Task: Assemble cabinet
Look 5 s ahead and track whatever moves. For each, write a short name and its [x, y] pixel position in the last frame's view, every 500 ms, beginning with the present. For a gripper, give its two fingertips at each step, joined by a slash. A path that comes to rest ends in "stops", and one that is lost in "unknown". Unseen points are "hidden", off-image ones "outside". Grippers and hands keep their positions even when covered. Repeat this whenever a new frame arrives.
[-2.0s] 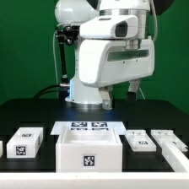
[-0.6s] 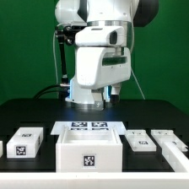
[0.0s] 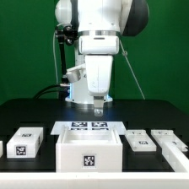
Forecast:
white cabinet body: [89, 151] [89, 151] [89, 151] [90, 151] [88, 150] [87, 150] [106, 156] [128, 158] [132, 158] [145, 159] [147, 159]
gripper: [98, 114]/[99, 109] [101, 128]/[100, 120] [101, 141]/[101, 131] [100, 137]/[101, 134] [100, 136]/[100, 136] [100, 136]/[100, 136] [117, 142]/[117, 142] [133, 144]/[133, 143] [137, 144]/[136, 144] [150, 144]/[150, 143] [150, 145]/[148, 143]

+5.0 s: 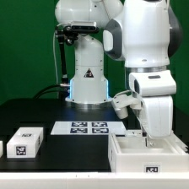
white cabinet door panel: [169, 141] [169, 141] [169, 141] [169, 141] [169, 141] [169, 141] [169, 141] [169, 141] [170, 141] [170, 141] [155, 120]
gripper: [150, 145]/[148, 143] [152, 150]/[145, 139] [153, 149]/[145, 137] [158, 117]/[151, 111] [175, 118]/[167, 111] [172, 123]/[164, 116] [173, 134]/[166, 126] [171, 137]/[166, 131] [169, 135]/[168, 134] [169, 135]/[168, 134] [155, 110]/[154, 109]

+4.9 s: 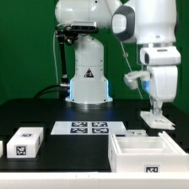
white cabinet door panel: [157, 120] [146, 119] [147, 123] [145, 125] [144, 126] [144, 126] [143, 126] [142, 127] [140, 126] [143, 123] [144, 123]
gripper: [158, 114]/[157, 113] [146, 111]/[146, 111] [147, 115]/[147, 115] [146, 117]/[146, 117] [143, 118]/[143, 118] [144, 118]/[144, 117] [142, 119]/[142, 118] [142, 119]/[141, 118] [140, 119]/[139, 119] [143, 111]/[143, 111] [144, 115]/[144, 114]

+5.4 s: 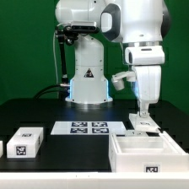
white cabinet door panel: [144, 123] [146, 126] [147, 128] [148, 130] [150, 135] [153, 138] [157, 142] [159, 145] stops
gripper: [144, 116]/[144, 115] [146, 118]/[145, 118] [147, 121]/[147, 120] [148, 122]/[147, 121] [150, 127]/[149, 127] [151, 128]/[151, 128] [156, 134]/[156, 133] [157, 137]/[156, 136] [159, 141]/[154, 133] [159, 126]/[152, 117] [153, 126]/[148, 117]

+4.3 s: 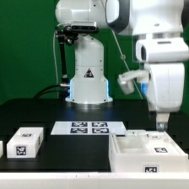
white cabinet door panel: [141, 141] [141, 141] [141, 141] [141, 141] [141, 141] [141, 141] [141, 140] [139, 137] [128, 123] [119, 125] [121, 121]
gripper: [161, 126]/[154, 117] [158, 126]/[152, 118] [147, 123]/[143, 115] [145, 126]/[141, 118] [140, 134]/[137, 125] [140, 140]/[138, 130] [139, 136]/[139, 134] [139, 135]/[139, 134] [127, 119]/[126, 118] [109, 124]/[109, 123] [125, 114]/[125, 113]

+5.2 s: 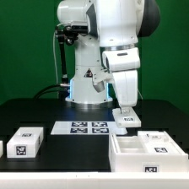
white cabinet door panel: [126, 118] [123, 121] [119, 123] [117, 125] [119, 126] [122, 126] [123, 127] [125, 131] [125, 134] [128, 138] [130, 141]
gripper: [125, 114]/[124, 113] [121, 118]/[121, 117] [120, 119]/[119, 118] [113, 121]/[113, 121] [119, 121]/[118, 120] [118, 122]/[118, 121] [121, 124]/[120, 123] [123, 126]/[123, 125] [123, 130]/[122, 129] [126, 132]/[125, 131] [127, 137]/[126, 136]

